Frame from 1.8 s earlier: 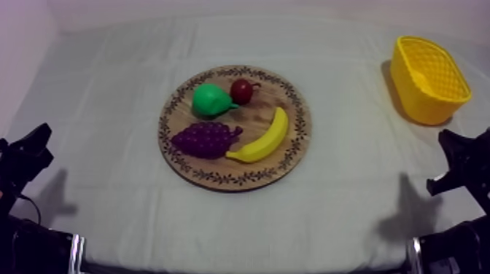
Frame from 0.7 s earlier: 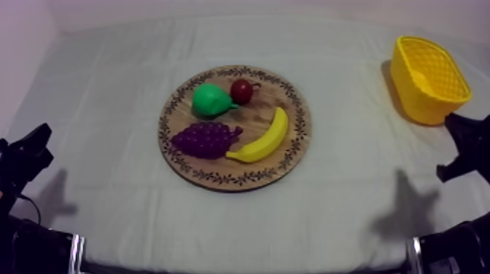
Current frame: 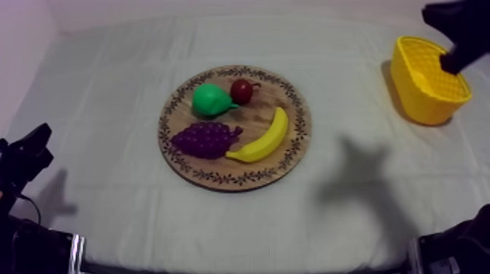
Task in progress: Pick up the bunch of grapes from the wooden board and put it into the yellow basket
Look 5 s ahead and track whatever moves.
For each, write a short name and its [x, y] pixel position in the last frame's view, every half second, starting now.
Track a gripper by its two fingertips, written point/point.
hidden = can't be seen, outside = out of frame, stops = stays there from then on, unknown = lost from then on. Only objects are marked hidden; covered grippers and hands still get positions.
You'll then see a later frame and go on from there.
purple bunch of grapes: [205, 141] [205, 141] [205, 141] [205, 141] [205, 141] [205, 141] [205, 141] [205, 141] [205, 141] [207, 130] [226, 90]
robot's right gripper: [431, 14]/[431, 14] outside outside [216, 18]/[216, 18] [201, 81]/[201, 81] [204, 103]/[209, 83] [201, 128]/[212, 71] [207, 150]/[214, 98] [201, 160]/[207, 113] [202, 145]/[208, 113] [220, 113]/[226, 79]

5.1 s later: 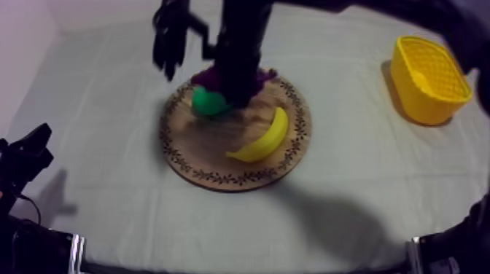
purple bunch of grapes: [231, 80] hidden hidden [438, 20] [448, 57] [433, 76] [427, 81] stops
robot's right gripper: [230, 94]/[238, 60] outside outside [432, 8]/[459, 10] [434, 60]/[459, 59] [426, 60]/[459, 59] [432, 48]/[467, 46] [457, 56]/[485, 54] [467, 95]/[482, 93] [462, 126]/[463, 126] [456, 137]/[458, 137]

